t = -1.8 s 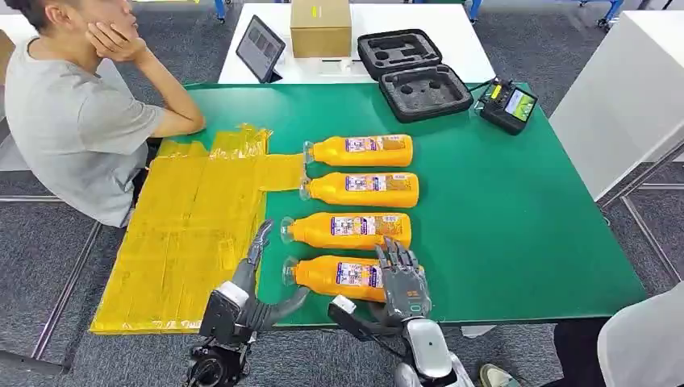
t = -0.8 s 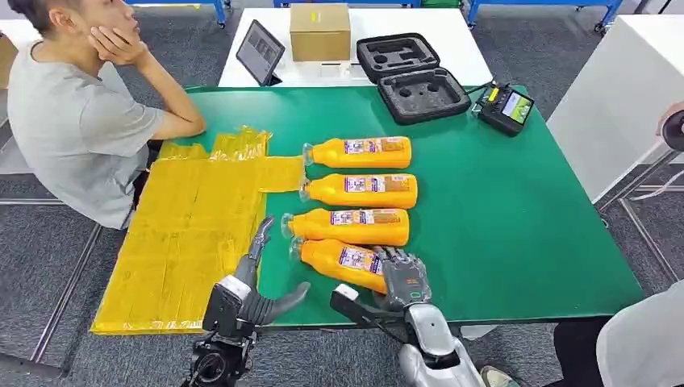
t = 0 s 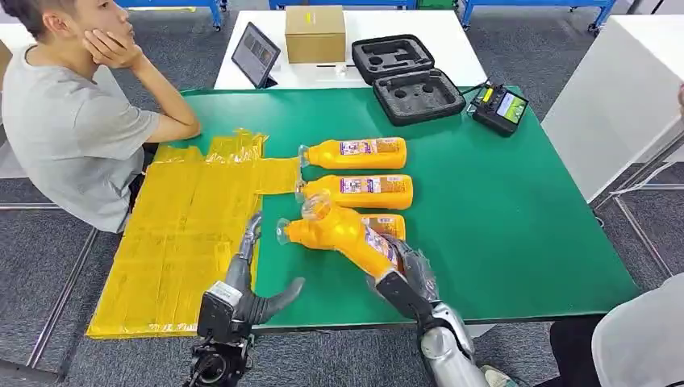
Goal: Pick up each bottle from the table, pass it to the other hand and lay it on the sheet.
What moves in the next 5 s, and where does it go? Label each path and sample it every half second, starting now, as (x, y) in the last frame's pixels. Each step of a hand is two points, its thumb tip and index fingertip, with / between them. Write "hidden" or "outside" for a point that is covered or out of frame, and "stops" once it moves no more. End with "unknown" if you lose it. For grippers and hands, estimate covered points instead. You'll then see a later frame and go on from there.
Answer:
orange detergent bottle: (358, 242) (344, 250) (330, 259) (321, 260) (322, 257) (319, 253) (310, 246) (302, 240) (268, 238) (226, 235) (203, 235)
left robot hand: (301, 280)/(260, 214) (316, 288)/(280, 236) (330, 296)/(301, 258) (335, 284)/(290, 249) (344, 282)/(299, 250) (342, 277)/(299, 246) (333, 266)/(291, 238) (325, 255)/(282, 230) (279, 261)/(265, 216) (237, 257)/(237, 206) (219, 254)/(219, 208)
right robot hand: (370, 280)/(384, 236) (358, 291)/(372, 244) (346, 302)/(361, 251) (334, 304)/(348, 252) (336, 301)/(348, 248) (333, 302)/(345, 246) (324, 307)/(339, 246) (314, 311)/(334, 245) (307, 321)/(327, 251) stops
human hand (seated person) on the left: (107, 34)/(82, 38) (103, 33)/(77, 36) (99, 31)/(71, 34) (94, 34)/(66, 36) stops

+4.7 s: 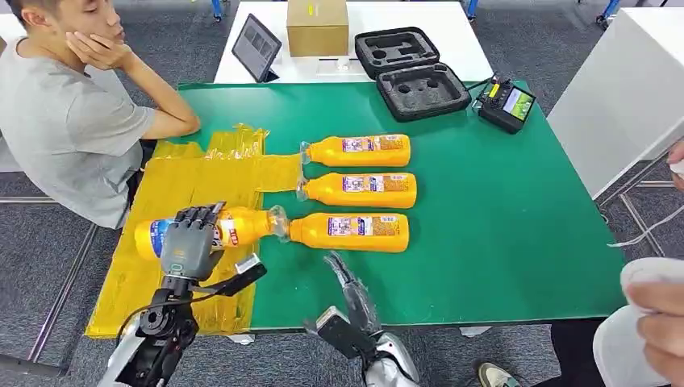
white and black VR controller: (680, 169) (679, 168) (677, 165) (677, 170) hidden hidden (665, 73) (661, 83) (650, 94) (635, 101) (603, 99)
white VR controller: (657, 294) (651, 291) (652, 281) hidden hidden hidden hidden hidden hidden hidden hidden
left robot hand: (223, 252)/(223, 203) (215, 256)/(216, 211) (220, 248)/(222, 202) (227, 253)/(232, 202) (252, 265)/(256, 211) (278, 268)/(245, 205) (298, 271)/(263, 204) (303, 264)/(262, 195) (303, 254)/(256, 187) (307, 249)/(256, 181) (312, 251)/(263, 182)
right robot hand: (305, 324)/(326, 255) (304, 322)/(324, 255) (304, 320)/(325, 254) (309, 319)/(329, 254) (312, 322)/(332, 257) (294, 332)/(289, 268) (363, 284)/(365, 226) (405, 265)/(405, 210) (401, 267)/(393, 213) (377, 269)/(362, 218) (392, 258)/(386, 207)
human hand (seated person) on the left: (94, 34)/(66, 36) (92, 35)/(64, 37) (96, 35)/(68, 37) (96, 36)/(69, 37) (94, 34)/(65, 36) (94, 34)/(65, 35) (94, 34)/(66, 35) (94, 34)/(66, 35) (100, 32)/(73, 34) (109, 29)/(83, 31) (111, 30)/(85, 32)
human hand (operator's far hand) on the right: (682, 150)/(668, 160) (682, 150)/(665, 161) (681, 150)/(662, 159) (681, 152)/(660, 163) outside outside (662, 80)/(645, 55) (655, 93)/(640, 65) (641, 105)/(625, 77) (625, 111)/(606, 87) (592, 110)/(573, 87)
human hand (operator's near hand) on the right: (671, 276)/(626, 291) (660, 270)/(610, 285) (660, 259)/(608, 270) outside outside outside outside outside outside outside outside

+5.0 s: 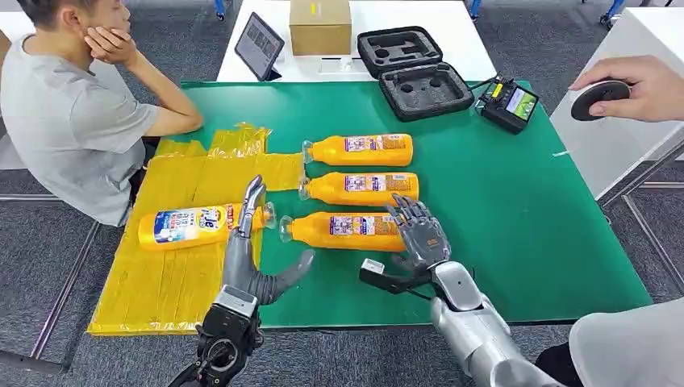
orange detergent bottle: (347, 232) (347, 230) (347, 229) (347, 230) (347, 230) (347, 230) (348, 229) (349, 228) (352, 210) (341, 210) (328, 213)
white and black VR controller: (601, 99) (592, 106) (597, 116) (605, 119) (583, 128) (577, 139) (575, 144) (577, 134) (599, 114) (631, 127) (665, 145)
left robot hand: (312, 251)/(263, 182) (314, 247)/(265, 176) (315, 245)/(268, 174) (317, 247)/(271, 176) (317, 247)/(271, 175) (323, 242)/(278, 170) (328, 240)/(284, 167) (329, 238)/(286, 164) (304, 211)/(241, 147) (311, 222)/(255, 169) (323, 239)/(280, 197)
right robot hand: (393, 258)/(388, 206) (395, 254)/(391, 203) (393, 254)/(390, 202) (387, 256)/(384, 206) (380, 260)/(374, 207) (374, 257)/(370, 205) (374, 253)/(368, 209) (374, 251)/(369, 210) (371, 249)/(381, 206) (361, 255)/(372, 208) (349, 261)/(360, 210)
human hand (seated person) on the left: (111, 30)/(85, 32) (108, 32)/(82, 35) (106, 34)/(80, 36) (103, 36)/(76, 37) (102, 36)/(74, 37) (102, 36)/(74, 37) (102, 36)/(74, 37) (102, 36)/(74, 37) (102, 37)/(74, 38) (89, 30)/(78, 26) (75, 22)/(83, 12)
human hand (operator's far hand) on the right: (590, 110)/(571, 87) (582, 116)/(563, 95) (589, 128)/(568, 105) (598, 132)/(574, 109) (577, 140)/(552, 118) (572, 151)/(546, 132) (568, 156)/(547, 139) (572, 136)/(551, 131) (599, 107)/(574, 108) (636, 115)/(602, 127) (675, 129)/(630, 152)

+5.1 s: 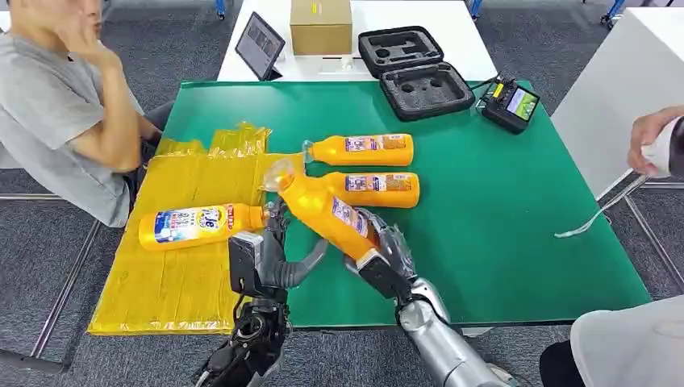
orange detergent bottle: (204, 226) (205, 208) (208, 137) stops
orange detergent bottle: (326, 214) (320, 222) (322, 224) (310, 229) (312, 232) (311, 233) (296, 211) (252, 200) (229, 201) (223, 206) (230, 211)
white and black VR controller: (669, 148) (654, 174) (666, 201) (672, 204) (666, 203) (664, 203) (660, 190) (663, 188) (665, 194) stops
white VR controller: hidden hidden hidden hidden hidden hidden hidden hidden (647, 276) (632, 273) (609, 269)
left robot hand: (325, 242)/(283, 201) (332, 241)/(283, 208) (341, 242)/(295, 212) (342, 240)/(291, 219) (344, 240)/(295, 220) (345, 241)/(294, 220) (326, 218)/(271, 189) (256, 229)/(260, 167) (246, 226)/(251, 173) (245, 229)/(252, 180) (250, 235)/(259, 187)
right robot hand: (347, 262)/(358, 211) (337, 268)/(349, 219) (336, 270)/(346, 221) (323, 277)/(335, 223) (321, 281)/(335, 218) (317, 288)/(333, 216) (310, 293)/(326, 222) (310, 300)/(322, 233) (307, 303)/(319, 237) stops
human hand (seated person) on the left: (73, 21)/(83, 10) (186, 188)/(197, 211) (167, 101)/(177, 106) (76, 22)/(65, 14) (92, 25)/(81, 29) (98, 27)/(87, 35) (97, 26)/(85, 34) (93, 27)/(81, 34) (89, 31)/(77, 39) (80, 34)/(68, 42) (68, 36)/(55, 43)
human hand (operator's far hand) on the right: (680, 130)/(634, 155) (667, 171)/(619, 179) (682, 188)/(629, 200) (682, 184)/(637, 202) (681, 179)/(632, 200) (681, 176)/(629, 198) (680, 189)/(629, 180) (682, 180)/(635, 177) (681, 183)/(636, 182) (680, 186)/(636, 185) (679, 189)/(635, 186)
human hand (operator's near hand) on the right: outside outside outside outside outside outside outside outside (657, 248)/(608, 263) (643, 243)/(592, 258) (618, 234)/(566, 250)

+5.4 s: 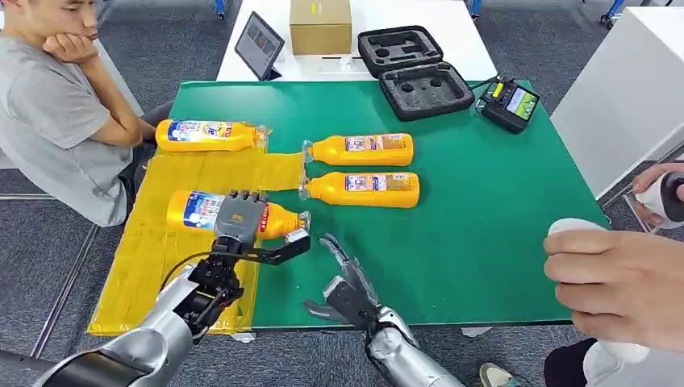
orange detergent bottle: (235, 216) (237, 217) (228, 226) (220, 222) (218, 223) (218, 223) (221, 221) (224, 222) (228, 222) (235, 227) (241, 230)
white VR controller: (590, 265) (569, 278) (553, 288) (547, 292) (547, 293) (548, 292) (556, 286) (612, 262) (668, 237) hidden hidden
left robot hand: (254, 239)/(264, 193) (258, 241)/(266, 195) (248, 244)/(254, 200) (240, 241)/(247, 197) (240, 241)/(246, 198) (240, 241)/(246, 197) (243, 240)/(248, 192) (249, 240)/(251, 191) (254, 239)/(253, 189) (275, 234)/(282, 183) (298, 230)/(306, 177)
right robot hand: (305, 304)/(321, 239) (306, 301)/(323, 237) (307, 303)/(323, 237) (310, 298)/(326, 233) (311, 297)/(327, 233) (311, 298)/(328, 233) (312, 299)/(328, 234) (313, 298)/(330, 234) (314, 296)/(332, 234) (318, 299)/(338, 237) (322, 301)/(344, 238)
human hand (seated person) on the left: (59, 38)/(45, 45) (59, 40)/(44, 46) (58, 40)/(43, 46) (58, 40)/(43, 46) (58, 40)/(43, 47) (58, 41)/(43, 47) (58, 41)/(43, 47) (58, 41)/(43, 47) (58, 41)/(43, 47) (60, 40)/(46, 47) (87, 69)/(76, 79)
human hand (operator's far hand) on the right: (678, 191)/(634, 187) (678, 191)/(634, 187) (679, 188)/(636, 185) (680, 187)/(639, 184) (680, 186)/(640, 184) (678, 186)/(637, 183) (672, 185)/(634, 182) (668, 187)/(630, 184) (663, 188)/(625, 186) (668, 189)/(629, 186) (672, 189)/(632, 186)
human hand (operator's near hand) on the right: (598, 228)/(545, 244) (575, 230)/(523, 262) (557, 239)/(508, 272) (552, 247)/(502, 276) (552, 249)/(502, 278) (553, 248)/(502, 277) (561, 242)/(511, 270) (617, 227)/(570, 249) (673, 212)/(628, 228) outside outside

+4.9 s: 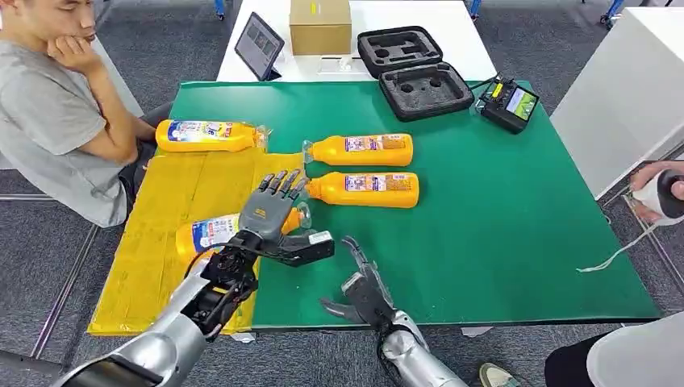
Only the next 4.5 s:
orange detergent bottle: (242, 230) (241, 232) (208, 173) (200, 159) stops
orange detergent bottle: (361, 189) (361, 189) (361, 189) (365, 206) (364, 228) (363, 250) (362, 271) stops
orange detergent bottle: (360, 151) (360, 151) (360, 151) (360, 151) (359, 171) (358, 197) (356, 223) stops
left robot hand: (292, 230)/(305, 179) (321, 231)/(312, 171) (318, 245)/(289, 179) (310, 247)/(273, 180) (311, 250)/(273, 182) (315, 253)/(277, 185) (318, 257)/(280, 189) (318, 258)/(280, 189) stops
right robot hand: (322, 301)/(343, 239) (323, 297)/(346, 234) (323, 283)/(357, 215) (335, 277)/(376, 205) (339, 278)/(373, 209) (340, 282)/(364, 215) (342, 285)/(356, 221) (344, 287)/(353, 224) (350, 299)/(354, 238) (359, 309)/(357, 250)
human hand (seated person) on the left: (62, 40)/(48, 47) (187, 187)/(187, 209) (196, 149)/(195, 171) (289, 189)/(291, 210) (312, 196)/(314, 220) (311, 188)/(311, 214) (309, 179)/(308, 209) outside (102, 9)/(100, 16) (109, 27)/(101, 37)

